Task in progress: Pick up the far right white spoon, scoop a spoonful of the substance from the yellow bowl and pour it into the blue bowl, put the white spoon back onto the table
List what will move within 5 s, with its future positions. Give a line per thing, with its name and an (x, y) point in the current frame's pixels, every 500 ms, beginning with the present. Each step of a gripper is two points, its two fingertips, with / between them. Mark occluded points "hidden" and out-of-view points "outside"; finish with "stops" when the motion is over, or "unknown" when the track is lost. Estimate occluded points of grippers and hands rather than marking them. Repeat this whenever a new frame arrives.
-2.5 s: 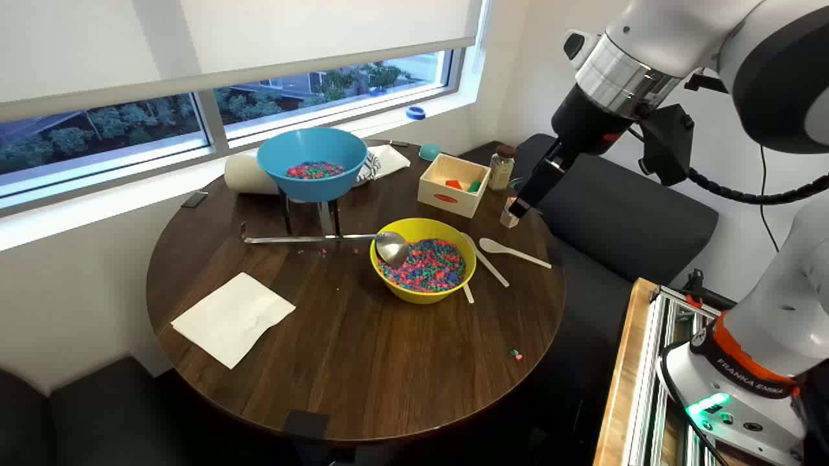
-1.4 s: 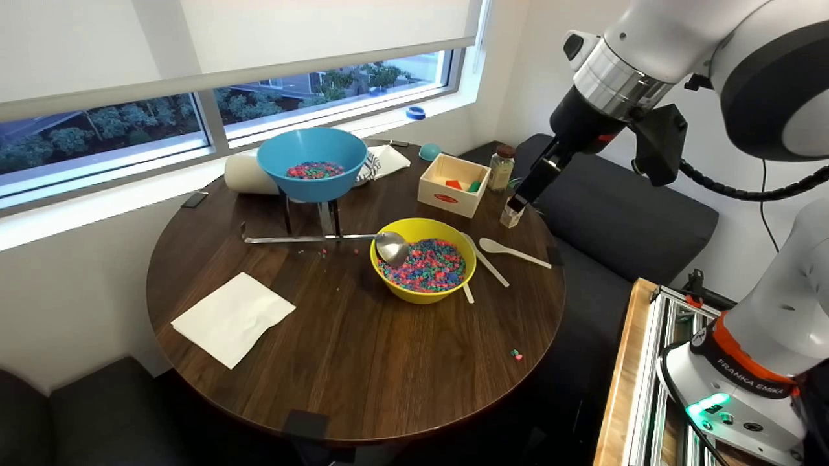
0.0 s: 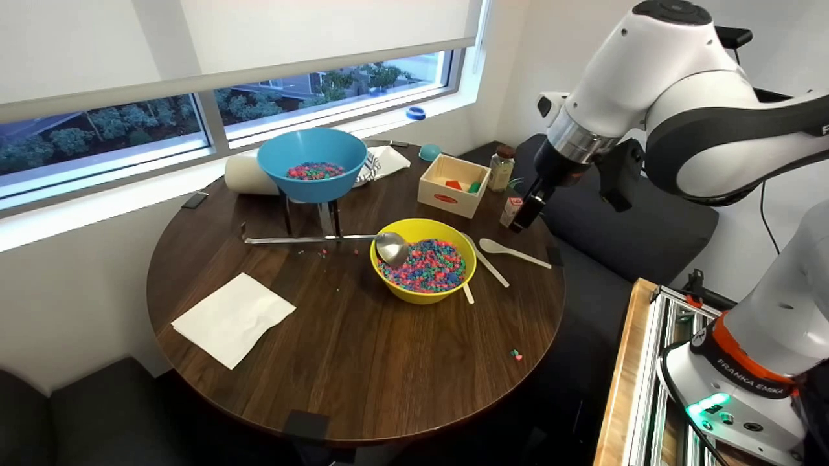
white plastic spoon: (512, 252) (512, 252) (512, 252) (512, 252) (512, 249) (512, 245) (512, 245) (512, 245) (510, 246) (533, 231) (536, 234)
gripper: (530, 200)/(515, 229) (540, 225)/(528, 256) (541, 240)/(530, 268) (530, 250)/(526, 259) (518, 252)/(516, 256) (521, 239)/(513, 259) (525, 234)/(514, 256) (520, 245)/(515, 258) (518, 249)/(517, 253) (544, 235)/(543, 240) (543, 230)/(541, 236)

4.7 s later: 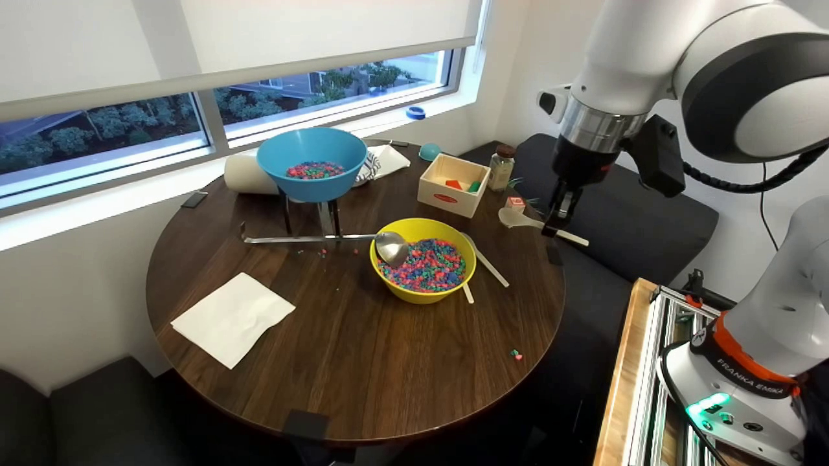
white plastic spoon: (540, 227) (533, 237) (526, 248) (522, 255) (531, 248) (518, 250) (502, 252) (484, 245) (473, 240) (468, 242) (463, 245)
gripper: (548, 228)/(547, 233) (537, 240)/(534, 246) (527, 259)/(523, 265) (534, 257)/(531, 263) (540, 245)/(537, 252) (528, 248)/(526, 256) (511, 247)/(509, 255) (493, 240)/(492, 248) (482, 230)/(481, 237) stops

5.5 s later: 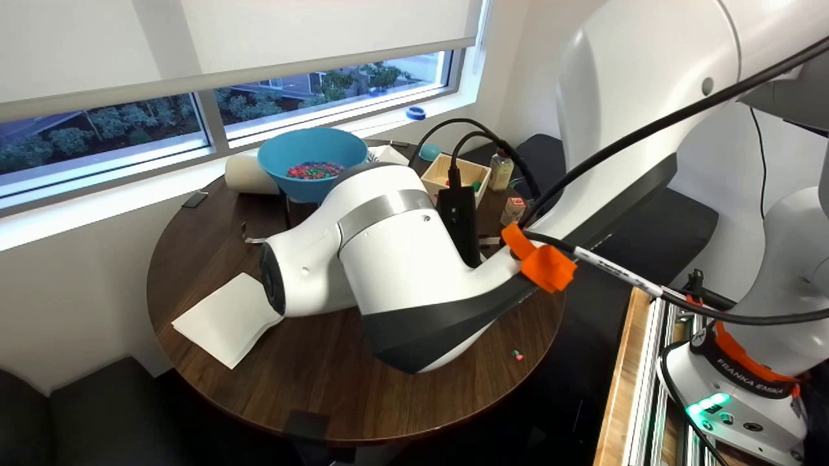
white plastic spoon: (459, 249) (452, 252) (447, 255) hidden (446, 265) (441, 265) (443, 261) (448, 257) (453, 254) stops
spoonful of colorful pebbles: hidden hidden hidden hidden (417, 273) (417, 272) (419, 270) (423, 266) (427, 263) stops
gripper: (482, 235)/(483, 242) (474, 237)/(475, 245) (468, 240)/(469, 248) (465, 251)/(467, 258) (456, 260)/(456, 267) (449, 259)/(448, 266) (450, 255)/(449, 262) (452, 251)/(452, 257) (458, 249)/(458, 255) (462, 246)/(463, 252) (464, 247)/(466, 252)

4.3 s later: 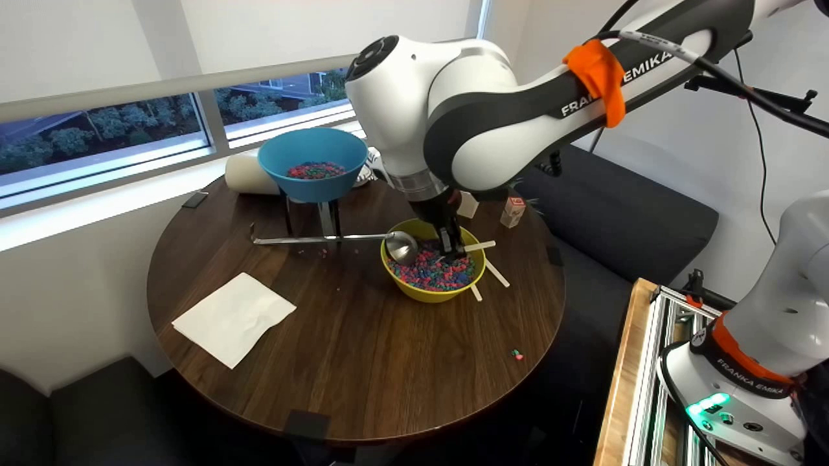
white plastic spoon: (456, 252) (458, 252) (461, 252) (461, 252) (453, 251) (443, 243) (426, 223) (408, 202) (395, 185) (379, 171) (361, 163)
spoonful of colorful pebbles: (429, 263) (431, 262) (432, 261) (432, 260) (424, 257) (408, 249) (393, 224) (377, 200) (360, 183) (345, 168) (328, 158)
gripper: (460, 248)/(460, 253) (463, 246)/(464, 252) (467, 248)/(468, 253) (467, 250)/(469, 254) (462, 249)/(464, 253) (458, 237)/(459, 241) (441, 220)/(442, 224) (418, 203)/(417, 208) (401, 187)/(400, 191) (392, 169)/(390, 173) (374, 167)/(371, 170)

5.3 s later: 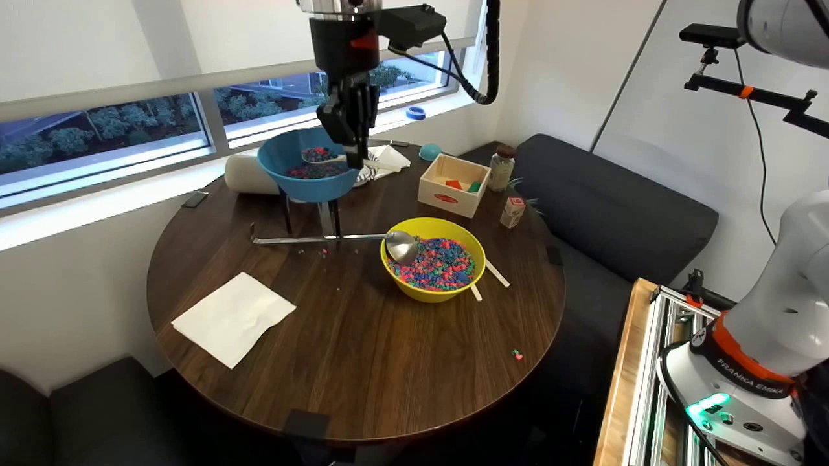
white plastic spoon: (350, 160) (341, 145) (335, 124) (330, 107) (329, 106) hidden hidden (413, 93) (451, 117) (459, 159) (469, 180)
spoonful of colorful pebbles: (317, 154) (311, 137) (310, 153) (310, 169) stops
gripper: (361, 162)/(358, 166) (352, 145)/(349, 150) (347, 134)/(344, 141) (341, 100)/(339, 108) (345, 97)/(343, 105) (344, 103)/(343, 111) (363, 95)/(362, 104) (423, 80)/(420, 88) (463, 116)/(459, 121) (469, 163)/(465, 167) (504, 207)/(501, 210)

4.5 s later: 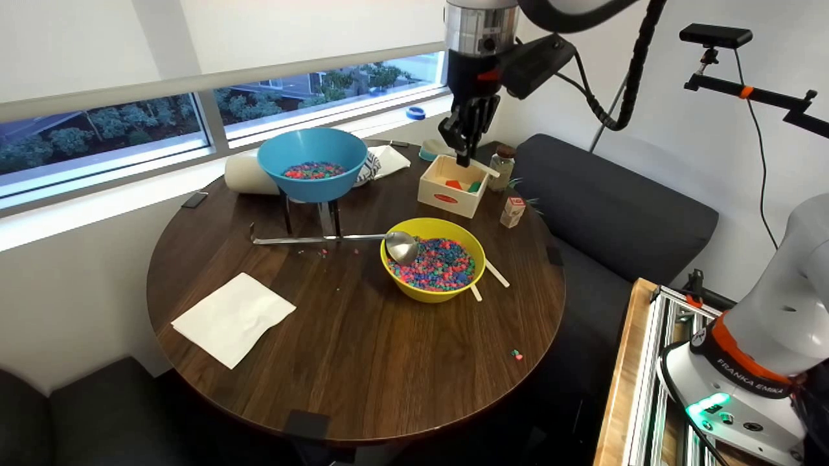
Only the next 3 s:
white plastic spoon: (459, 158) (469, 178) (479, 199) (481, 216) (467, 224) stops
gripper: (468, 160)/(464, 163) (505, 207)/(501, 211) (499, 202)/(496, 206) (483, 222)/(479, 226) (474, 225)/(471, 229) (475, 213)/(467, 224) (475, 175)/(456, 195)

